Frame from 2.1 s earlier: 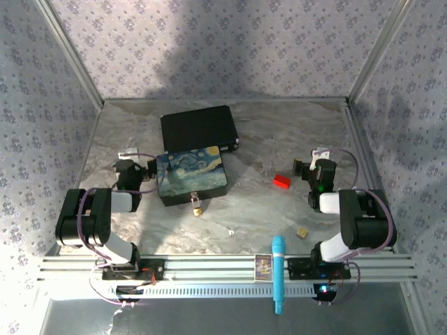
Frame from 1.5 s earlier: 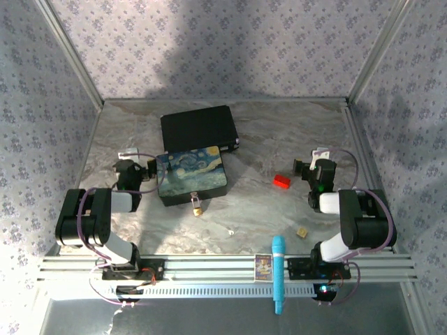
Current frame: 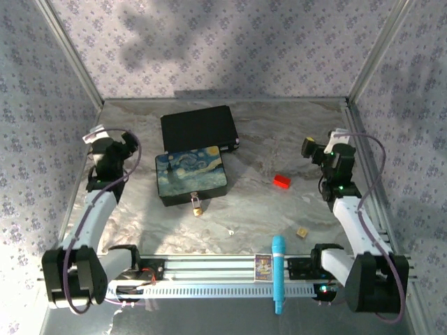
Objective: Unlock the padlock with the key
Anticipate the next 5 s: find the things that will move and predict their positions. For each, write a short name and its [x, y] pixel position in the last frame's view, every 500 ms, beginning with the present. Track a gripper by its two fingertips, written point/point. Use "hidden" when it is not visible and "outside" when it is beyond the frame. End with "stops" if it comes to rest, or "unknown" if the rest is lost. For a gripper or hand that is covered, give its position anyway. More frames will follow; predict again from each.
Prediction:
small silver key: [230, 232] [230, 232] hidden hidden hidden hidden hidden [222, 220] stops
robot's left gripper: [102, 147]/[126, 134] [155, 184]/[171, 171] [186, 219]/[204, 210] [196, 220]/[212, 211] [196, 220]/[212, 211] [201, 221]/[214, 212] [212, 223]/[222, 210] [226, 221]/[229, 201] [232, 215]/[232, 203] [228, 216]/[230, 204] [223, 212]/[224, 207]
robot's right gripper: [310, 140]/[336, 144] [262, 183]/[283, 180] [234, 225]/[249, 219] [227, 232]/[238, 228] [231, 232]/[235, 230] [235, 229]/[235, 229] [231, 218]/[231, 218] [223, 212]/[224, 212] stops

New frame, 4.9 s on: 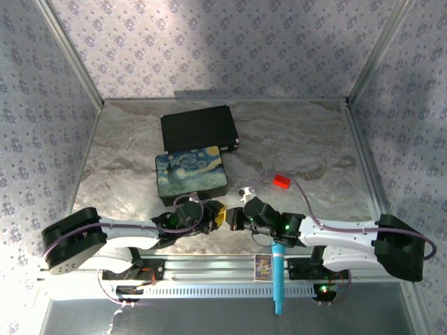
small silver key: [224, 218] [224, 217] [223, 217] [223, 216] [223, 214] [224, 207] [219, 193] [217, 192] [215, 193] [216, 199] [217, 205]
robot's left gripper: [224, 214]/[225, 207] [222, 215]/[224, 204] [223, 217]/[226, 203] [225, 210]/[225, 206] [224, 209]/[224, 209] [225, 205]/[225, 205] [221, 185]/[221, 185] [220, 184]/[220, 184] [218, 183]/[218, 183] [212, 188]/[214, 185] [201, 195]/[208, 189]
robot's right gripper: [225, 214]/[226, 214] [226, 211]/[226, 211] [221, 211]/[221, 211] [223, 213]/[223, 213] [225, 211]/[225, 211] [227, 207]/[233, 208] [223, 194]/[227, 196] [220, 191]/[221, 192] [218, 193]/[218, 193] [224, 195]/[224, 195] [221, 203]/[221, 203]

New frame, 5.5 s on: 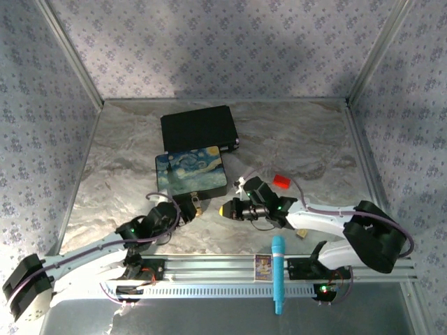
small silver key: [219, 211] [217, 212] [216, 213] [216, 214] [214, 215] [212, 216] [211, 214] [210, 212] [209, 211] stops
robot's left gripper: [178, 213]/[193, 206] [181, 208]/[195, 206] [187, 210]/[199, 209] [195, 207]/[203, 207] [197, 207]/[202, 206] [201, 207]/[202, 207] [201, 206]/[202, 206] [202, 206]/[203, 205] [201, 204]/[201, 203] stops
robot's right gripper: [221, 212]/[221, 212] [221, 215]/[221, 215] [219, 216]/[219, 216] [220, 217]/[220, 217] [219, 219]/[219, 220] [215, 218]/[215, 218] [215, 216]/[215, 216] [213, 214]/[213, 214] [212, 211]/[212, 211] stops

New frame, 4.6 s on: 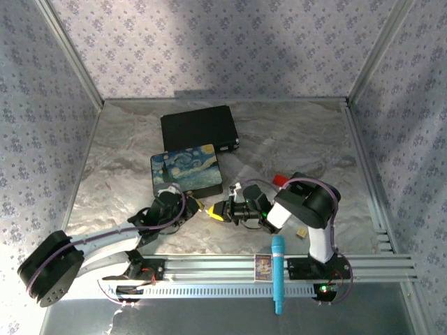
brass padlock: [198, 204] [198, 202] [196, 202] [197, 201] [198, 201] [201, 203] [203, 206] [205, 208] stops
Starry Night tin box: [186, 174] [185, 173] [184, 172] [183, 172] [185, 173] [188, 174] [191, 176] [194, 178] stops
robot's left gripper: [199, 205]/[199, 205] [198, 204]/[199, 203] [197, 203]/[197, 203] [198, 202]/[199, 202] [200, 203]/[200, 203] [202, 205]/[203, 204] [203, 208]/[204, 207] [205, 208]/[205, 208] [205, 210]/[206, 210] [207, 214]/[207, 213] [207, 214]/[207, 214]
robot's right gripper: [209, 212]/[209, 212] [209, 209]/[209, 209] [207, 208]/[207, 208] [205, 205]/[205, 205] [206, 205]/[206, 205] [209, 207]/[210, 208] [211, 211]/[211, 212] [216, 211]/[220, 212] [222, 215]/[231, 208] [217, 222]/[222, 213] [215, 221]/[220, 213]

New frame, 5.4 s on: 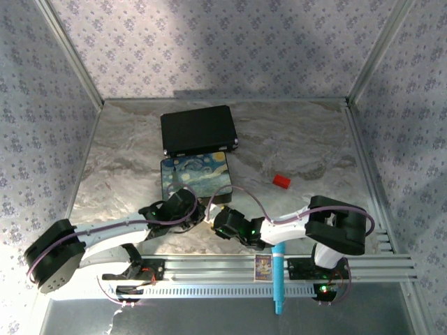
robot's right gripper: [215, 221]/[221, 211] [216, 220]/[219, 215] [221, 219]/[222, 217] [219, 221]/[224, 214] [217, 219]/[225, 210] [217, 220]/[224, 211] [218, 222]/[227, 211] [210, 217]/[216, 209] [208, 217]/[215, 208] [207, 217]/[212, 209] [212, 215]/[213, 214]

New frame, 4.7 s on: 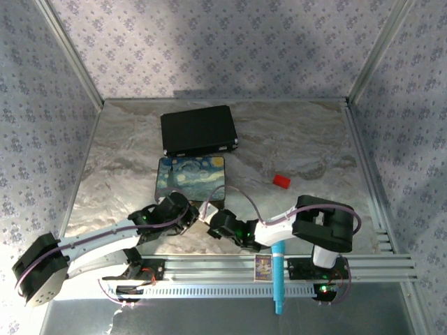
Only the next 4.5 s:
small silver key: hidden hidden hidden hidden hidden [209, 221] [210, 221] [208, 222] [203, 223] [198, 227]
robot's left gripper: [199, 215]/[199, 215] [203, 217]/[203, 217] [201, 216]/[202, 216] [202, 217]/[202, 216] [203, 217]/[203, 216] [206, 216]/[206, 216] [206, 218]/[209, 215] [205, 218]/[206, 217] [198, 219]/[199, 218] [192, 220]/[197, 218]
robot's right gripper: [207, 215]/[209, 213] [212, 217]/[215, 213] [216, 225]/[224, 212] [208, 224]/[215, 212] [210, 220]/[211, 218] [212, 222]/[212, 221] [212, 224]/[212, 224] [209, 226]/[212, 222] [210, 218]/[221, 209] [215, 184]/[230, 181]

